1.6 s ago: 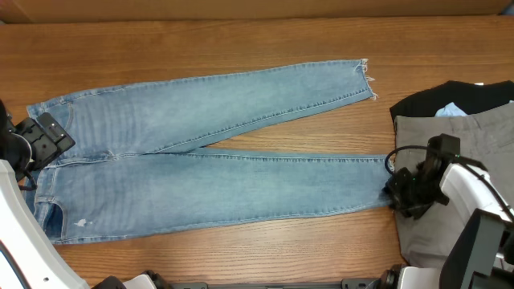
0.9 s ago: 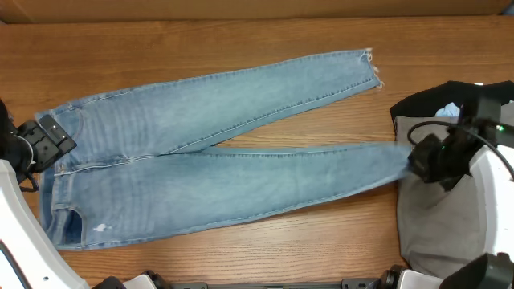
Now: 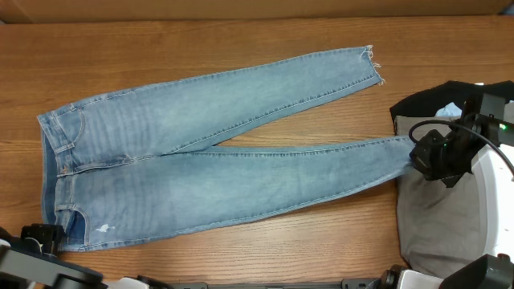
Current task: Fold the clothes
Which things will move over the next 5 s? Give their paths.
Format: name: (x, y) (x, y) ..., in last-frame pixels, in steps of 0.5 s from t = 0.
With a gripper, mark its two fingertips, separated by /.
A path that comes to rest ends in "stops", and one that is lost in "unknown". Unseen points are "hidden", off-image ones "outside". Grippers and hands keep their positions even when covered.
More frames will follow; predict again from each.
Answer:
blue denim jeans: (199, 154) (206, 156) (213, 158) (217, 157) (221, 153) (239, 161) (205, 159) (202, 156) (199, 153) stops
robot's left gripper: (58, 265)/(63, 236) (65, 247)/(66, 246) (39, 237)/(39, 236) outside (1, 216)/(1, 214) outside (4, 215)/(5, 214) (27, 192)/(31, 186) (33, 181)/(40, 173) (32, 187)/(42, 176) (22, 200)/(45, 176)
robot's right gripper: (414, 164)/(415, 164) (415, 163)/(415, 163) (437, 144)/(437, 144) (465, 119)/(465, 119) (433, 87)/(433, 87) (477, 89)/(477, 90) (425, 67)/(425, 67) (393, 51)/(393, 51) (371, 56)/(371, 56) (357, 28)/(378, 49) (354, 71)/(380, 87)

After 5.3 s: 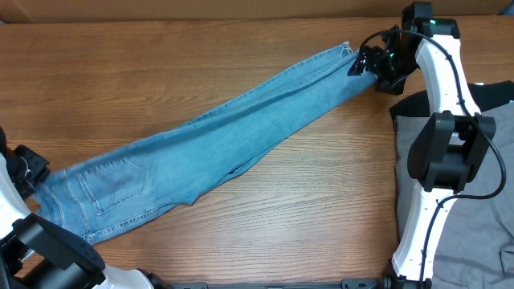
blue denim jeans: (198, 149) (197, 147) (197, 146) (197, 146) (197, 146) (197, 146) (197, 146) (192, 127) (193, 120) (194, 116) (189, 122)
robot's left gripper: (28, 195)/(41, 181) (22, 199)/(52, 164) (36, 177)/(64, 149) (54, 167)/(64, 158) (54, 136)/(59, 130) (66, 143)/(88, 130) (115, 208)/(125, 197) (123, 191)/(129, 183) (98, 172)/(114, 157) (36, 194)/(53, 163) (65, 187)/(72, 174)
robot's right gripper: (349, 74)/(375, 88) (358, 58)/(386, 73) (354, 73)/(380, 88) (342, 70)/(369, 84) (341, 75)/(371, 90) (356, 84)/(381, 97) (350, 86)/(376, 99) (356, 71)/(385, 84) (353, 69)/(383, 84) (353, 72)/(384, 88) (354, 75)/(385, 91)

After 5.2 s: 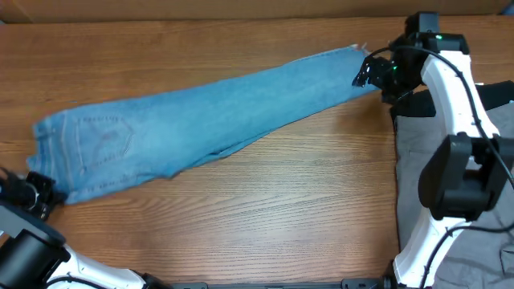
blue denim jeans: (185, 126) (165, 138) (166, 135) (169, 134) (171, 135) (183, 134) (211, 131) (195, 132) (179, 135) (180, 139) (180, 140)
robot's left gripper: (65, 195)/(66, 194) (42, 226)/(46, 201) (34, 197)/(43, 169) (41, 186)/(51, 162) (42, 163)/(73, 136) (54, 155)/(91, 133) (53, 155)/(90, 133) (42, 149)/(80, 124) (30, 135)/(72, 109) (31, 135)/(73, 110) (22, 146)/(60, 114)
robot's right gripper: (354, 84)/(382, 99) (341, 84)/(361, 95) (322, 82)/(344, 93) (372, 77)/(385, 90) (332, 80)/(340, 83) (371, 85)/(372, 86) (343, 58)/(344, 58) (227, 70)/(228, 70) (141, 122)/(141, 122) (104, 145)/(131, 131) (195, 108)/(225, 103)

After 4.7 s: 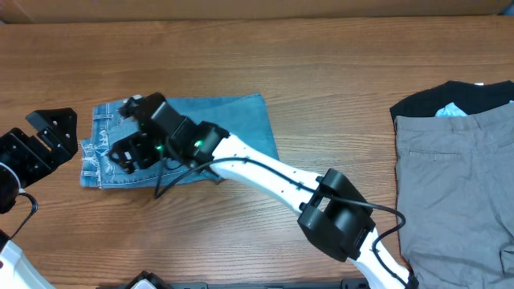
blue denim jeans: (180, 140) (180, 140) (180, 140) (180, 140) (173, 141) (145, 124) (157, 132) (165, 137) (166, 136) (170, 134) (172, 133)
robot's left gripper: (30, 139)/(71, 112) (28, 149)/(59, 115) (65, 171)/(88, 143) (95, 166)/(110, 153) (92, 152)/(93, 152) (108, 102)/(110, 102) (155, 127)/(186, 121) (86, 109)/(123, 91) (131, 142)/(142, 136) (143, 160)/(158, 151) (124, 139)/(142, 126)
robot's right gripper: (117, 154)/(146, 138) (244, 85)/(273, 85) (253, 105)/(283, 102) (254, 105)/(283, 102) (255, 107)/(283, 105) (273, 100)/(303, 101) (299, 92)/(329, 96) (267, 94)/(293, 92) (194, 156)/(217, 145) (210, 144)/(210, 144) (244, 142)/(261, 139)

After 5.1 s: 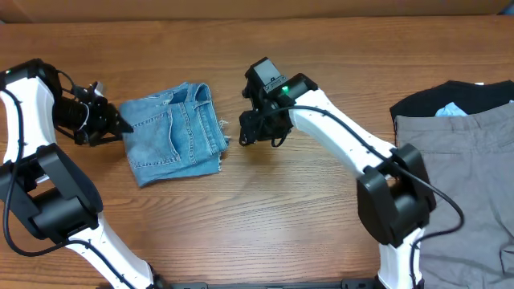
blue denim jeans: (173, 133) (173, 133) (173, 133) (135, 120) (111, 123) (108, 124) (98, 97) (96, 91) stops
robot's left gripper: (124, 136)/(133, 129) (122, 130)/(135, 124) (206, 134)/(209, 136) (180, 116)/(190, 119) (107, 87)/(130, 84) (127, 148)/(134, 145) (126, 96)/(139, 90) (108, 83)/(126, 78) (103, 90)/(160, 93) (109, 112)/(166, 108) (110, 113)/(167, 107)
robot's right gripper: (243, 138)/(260, 135) (241, 130)/(260, 126) (306, 86)/(328, 89) (348, 75)/(369, 83) (347, 79)/(369, 88) (347, 79)/(369, 88) (347, 76)/(369, 84) (348, 76)/(369, 85) (374, 79)/(420, 79) (381, 102)/(429, 101) (385, 110)/(435, 113)

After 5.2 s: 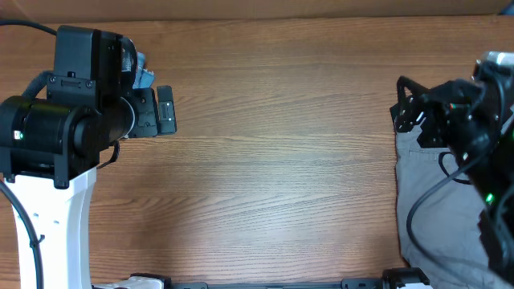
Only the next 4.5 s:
robot's left gripper: (110, 113)/(167, 107) (111, 113)/(167, 107) (111, 113)/(167, 107) (111, 113)/(167, 107) (111, 113)/(167, 107) (107, 94)/(166, 88) (120, 115)/(175, 123) (136, 160)/(184, 168) (146, 167)/(189, 173) (146, 167)/(189, 173)
robot's right gripper: (400, 81)/(455, 82) (376, 146)/(421, 143) (364, 161)/(405, 154) (357, 166)/(396, 160) stops

